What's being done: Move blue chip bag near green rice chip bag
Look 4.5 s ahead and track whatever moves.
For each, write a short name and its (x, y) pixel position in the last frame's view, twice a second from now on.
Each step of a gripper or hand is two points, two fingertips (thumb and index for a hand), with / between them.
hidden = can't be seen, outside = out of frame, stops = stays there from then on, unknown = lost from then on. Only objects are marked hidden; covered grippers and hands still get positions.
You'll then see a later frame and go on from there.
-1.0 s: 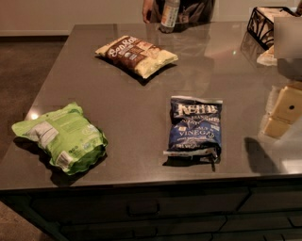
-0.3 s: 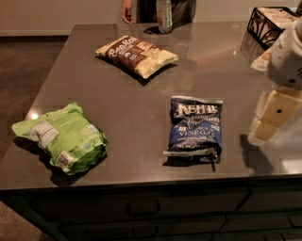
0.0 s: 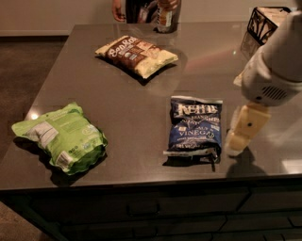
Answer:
blue chip bag: (195, 128) (195, 128) (195, 128) (191, 129) (188, 130) (180, 124) (158, 112) (135, 104) (117, 104) (116, 105)
clear plastic bottle with white label: (165, 14) (157, 19) (149, 25) (142, 16) (135, 7) (150, 18) (152, 23) (150, 24) (149, 24) (146, 23)
robot gripper: (232, 153)/(235, 83) (214, 165)/(226, 101) (204, 177)/(217, 117) (197, 168)/(209, 125) (191, 159)/(200, 134) (184, 142)/(189, 134) (164, 126)/(168, 120) (141, 117)/(146, 111) (125, 116)/(130, 110) (124, 118)/(129, 112)
human hand on the left: (124, 18)/(122, 21) (111, 22)/(107, 25) (107, 22)/(102, 25) (90, 24)/(87, 28) (73, 27)/(71, 32) (71, 30)/(69, 34) (78, 27)/(75, 30) (90, 23)/(86, 25) (102, 21)/(99, 24) (101, 21)/(98, 24)
human hand on the right: (158, 4)/(165, 8) (145, 12)/(151, 18) (136, 22)/(141, 33) (128, 14)/(134, 22) (119, 6)/(126, 10) (133, 16)/(138, 26) (130, 24)/(136, 32) (126, 30)/(135, 34) stops

